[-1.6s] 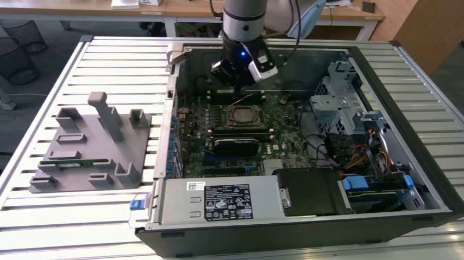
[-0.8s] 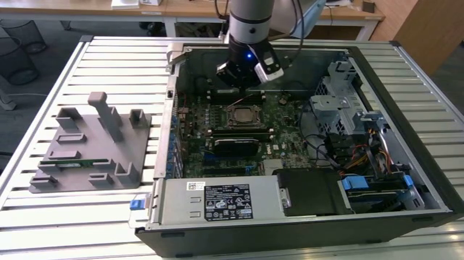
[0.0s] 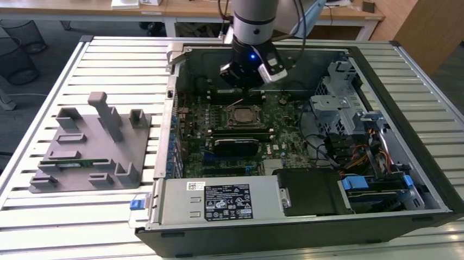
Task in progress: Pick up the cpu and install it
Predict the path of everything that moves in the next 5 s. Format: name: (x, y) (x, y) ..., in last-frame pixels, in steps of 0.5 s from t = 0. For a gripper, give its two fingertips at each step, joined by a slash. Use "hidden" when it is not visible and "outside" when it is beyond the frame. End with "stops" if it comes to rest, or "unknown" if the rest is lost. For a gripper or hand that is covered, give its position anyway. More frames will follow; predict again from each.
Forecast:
gripper: (243, 100)/(243, 100) (244, 101)/(244, 101) (245, 102)/(244, 102) (245, 104)/(245, 104) (246, 105)/(246, 105) (247, 107)/(246, 107) stops

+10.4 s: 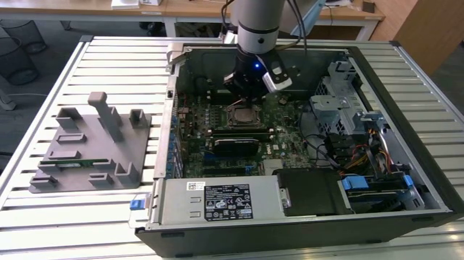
gripper: (247, 110)/(246, 110) (243, 109)/(243, 109) (241, 108)/(240, 108) (240, 106)/(240, 106) (240, 105)/(240, 105) (240, 103)/(239, 103) (240, 101)/(239, 101) (240, 101)/(240, 101) (242, 101)/(242, 101) stops

